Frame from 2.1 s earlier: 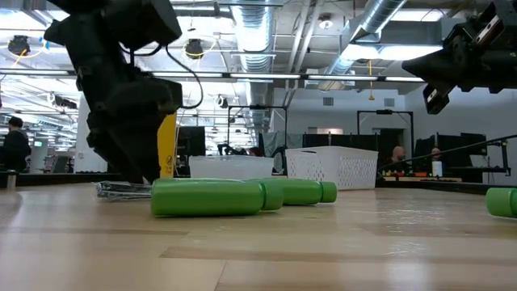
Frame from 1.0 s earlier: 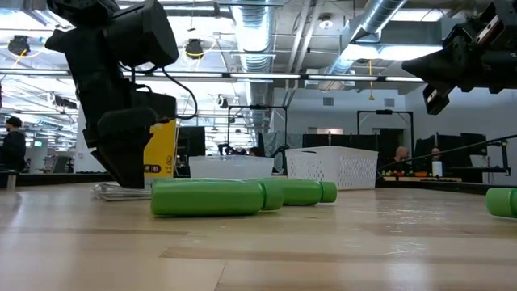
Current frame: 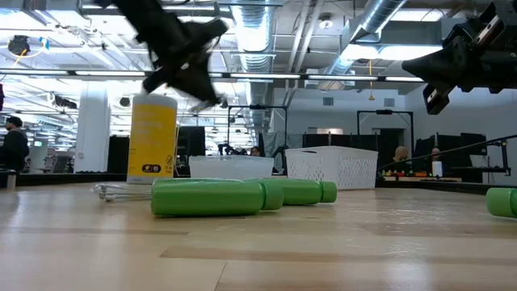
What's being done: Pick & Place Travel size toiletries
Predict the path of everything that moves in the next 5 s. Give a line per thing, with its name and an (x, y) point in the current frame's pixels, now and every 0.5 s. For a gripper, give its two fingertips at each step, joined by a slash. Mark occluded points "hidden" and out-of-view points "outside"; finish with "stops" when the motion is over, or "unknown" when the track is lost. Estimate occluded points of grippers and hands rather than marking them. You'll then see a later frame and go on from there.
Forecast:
grey coiled cable: (207, 104) (238, 116) (232, 162) hidden hidden hidden hidden hidden hidden hidden hidden
white coiled cable: (127, 192) (127, 192) (127, 192) (127, 192) (127, 192) (127, 192) (127, 192) (127, 192) (150, 172) (201, 124) (229, 114)
robot's left gripper: (214, 105)/(217, 103) (239, 114)/(242, 113) (235, 157)/(238, 157) (231, 160)/(242, 160) (245, 88)/(257, 79) (189, 92)/(191, 77) (148, 178)/(158, 180) (129, 208)/(137, 215) (140, 204)/(142, 204) (224, 100)/(227, 98) (237, 107)/(240, 106)

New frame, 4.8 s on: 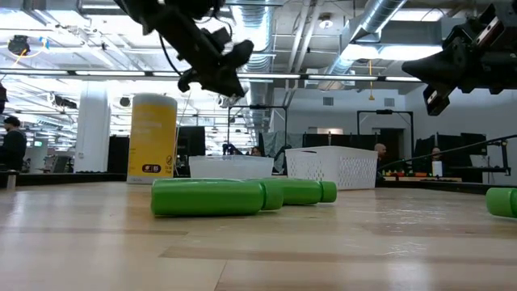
white coiled cable: (229, 99) (229, 137) (230, 152) (230, 165) hidden hidden hidden hidden hidden hidden hidden
robot's left gripper: (239, 95)/(242, 94) (234, 132)/(236, 132) (229, 151)/(232, 152) (226, 152)/(233, 152) (244, 119)/(260, 110) outside outside (280, 46)/(282, 35) (288, 135)/(296, 121) (282, 190)/(288, 186) (271, 200)/(274, 199)
robot's right gripper: (403, 69)/(403, 69) (403, 71)/(403, 71) (403, 72)/(403, 72) (403, 72)/(403, 72) (403, 72)/(403, 72) (403, 69)/(403, 69) (405, 45)/(405, 45) (405, 46)/(405, 46) (405, 49)/(405, 49) (404, 56)/(404, 56) (404, 57)/(404, 57)

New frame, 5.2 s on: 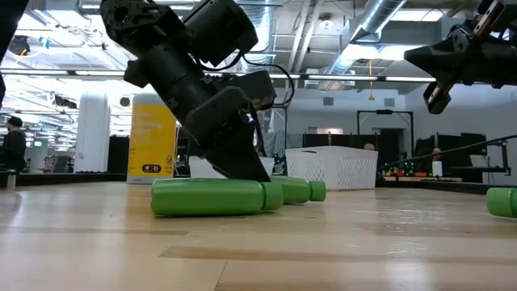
green bottle: (280, 190) (273, 92) hidden hidden hidden hidden hidden hidden hidden hidden hidden
robot's left gripper: (268, 197)/(272, 197) (250, 74)/(249, 57) outside outside outside outside outside outside outside outside outside
robot's right gripper: (404, 57)/(404, 57) (403, 60)/(403, 60) (403, 68)/(403, 68) (403, 73)/(403, 73) (403, 74)/(403, 74) (403, 74)/(403, 74) (408, 43)/(405, 50) (425, 86)/(431, 103) (437, 125)/(448, 140) (491, 193)/(499, 195) (514, 224)/outside

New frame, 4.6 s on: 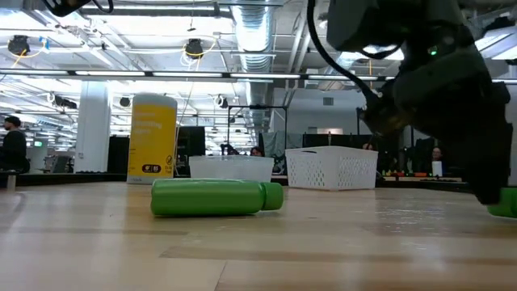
robot's right gripper: (493, 202)/(501, 202) (510, 221)/(514, 219) (466, 202)/(466, 202) outside outside outside outside outside outside outside outside

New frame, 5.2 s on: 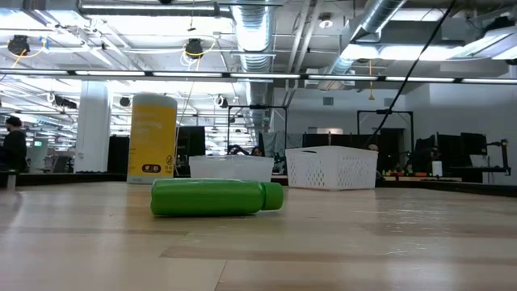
robot's left gripper: outside outside outside outside outside outside outside outside outside outside (230, 61)/(232, 40)

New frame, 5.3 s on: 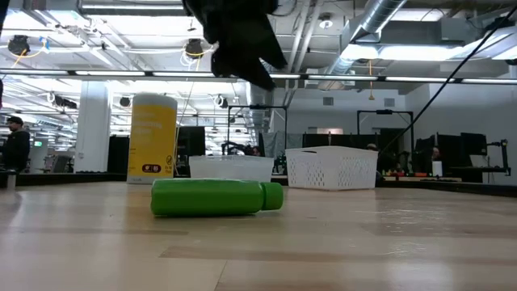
green bottle: (216, 197) (216, 197) (208, 197) (198, 195) (209, 113) hidden hidden hidden hidden hidden hidden
robot's left gripper: (270, 85)/(280, 65) (281, 149)/(297, 137) (269, 195)/(285, 194) (260, 206)/(266, 206) (261, 182)/(266, 179) outside outside outside outside outside outside

